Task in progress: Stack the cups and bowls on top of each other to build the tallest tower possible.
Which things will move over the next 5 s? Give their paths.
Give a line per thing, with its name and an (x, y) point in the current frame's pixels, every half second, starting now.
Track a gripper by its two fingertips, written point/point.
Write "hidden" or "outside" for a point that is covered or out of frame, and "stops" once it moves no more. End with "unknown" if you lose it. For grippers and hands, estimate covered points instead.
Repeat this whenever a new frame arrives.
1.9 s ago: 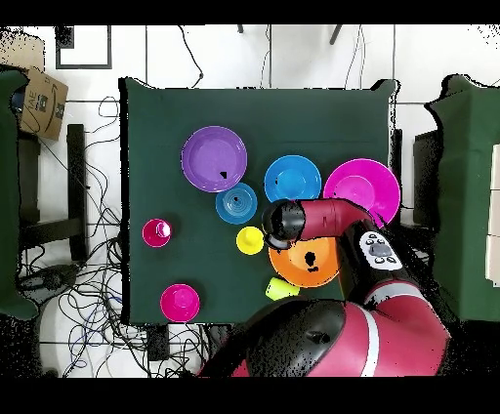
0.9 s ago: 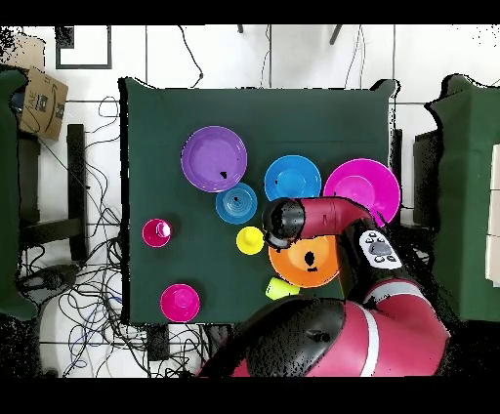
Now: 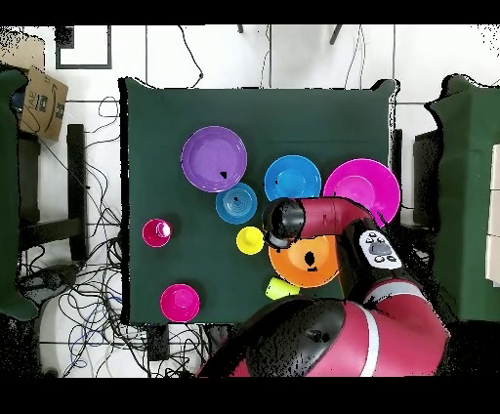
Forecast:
gripper: (277, 226)/(290, 231) (277, 225)/(290, 230) (280, 218)/(293, 223) (282, 214)/(295, 219) (285, 212)/(298, 218) (278, 204)/(292, 210) (259, 194)/(274, 200) (241, 198)/(255, 204) (232, 203)/(246, 207) (233, 209)/(246, 213) (235, 203)/(249, 207)

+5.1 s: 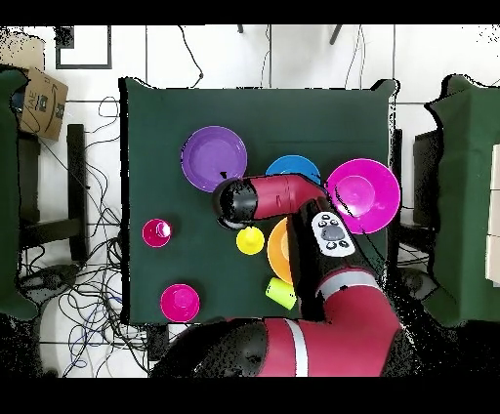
small ribbed blue bowl: hidden hidden hidden (237, 205) (237, 205) (238, 205) (248, 212) (248, 212) (246, 210) (240, 203) hidden
gripper: (235, 204)/(248, 208) (239, 195)/(253, 200) (241, 195)/(255, 200) (248, 196)/(262, 201) (251, 201)/(265, 206) (253, 211)/(266, 215) (255, 213)/(265, 217) (257, 213)/(265, 215) (257, 213)/(265, 215) (258, 209)/(262, 211) (252, 201)/(252, 201)

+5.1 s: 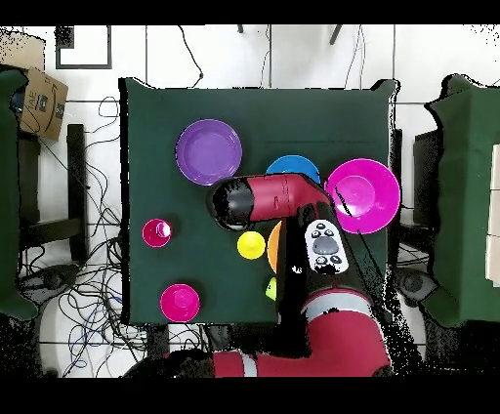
small ribbed blue bowl: hidden hidden hidden hidden (213, 212) hidden hidden (194, 181) (196, 177) (200, 163) (205, 147)
purple bowl: (209, 152) (207, 150) (207, 150) (207, 150) (207, 150) (207, 150) (204, 154) (198, 164) (198, 164) (204, 153) (206, 149)
gripper: (250, 202)/(250, 202) (246, 201)/(246, 201) (243, 207)/(243, 207) (240, 219)/(240, 219) (236, 223)/(236, 223) (220, 197)/(220, 197) (210, 184)/(210, 184) (212, 185)/(212, 185) (214, 185)/(214, 185) (218, 171)/(218, 171) (224, 150)/(224, 150)

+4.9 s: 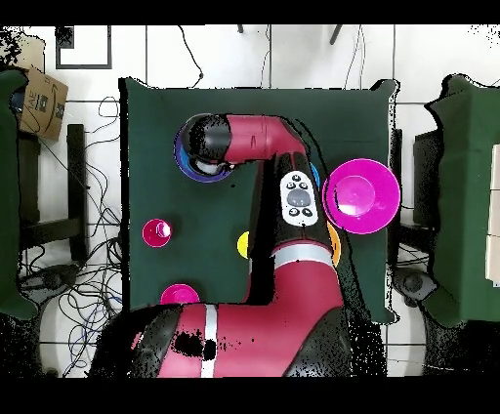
gripper: (223, 153)/(223, 153) (226, 144)/(226, 144) (226, 143)/(226, 143) (226, 143)/(226, 143) (219, 140)/(233, 147) (219, 141)/(233, 148) (219, 138)/(233, 145) (219, 131)/(234, 138) (227, 130)/(242, 138) (258, 132)/(272, 141) (294, 144)/(307, 153)

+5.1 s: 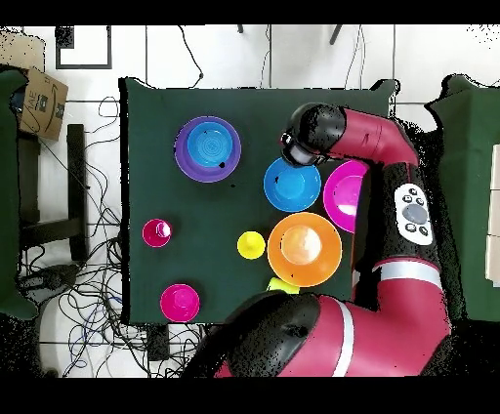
medium blue bowl: (292, 184) (292, 184) (292, 184) (292, 184) (293, 184) (294, 183) (293, 181) (291, 180) (291, 179) (297, 173) (288, 167)
gripper: (295, 145)/(308, 153) (289, 146)/(302, 153) (278, 145)/(291, 152) (275, 146)/(288, 153) (274, 146)/(287, 153) (271, 150)/(284, 157) (274, 160)/(276, 161) (270, 162)/(272, 163) (270, 162)/(271, 162) (274, 157)/(274, 157) (270, 150)/(270, 150)

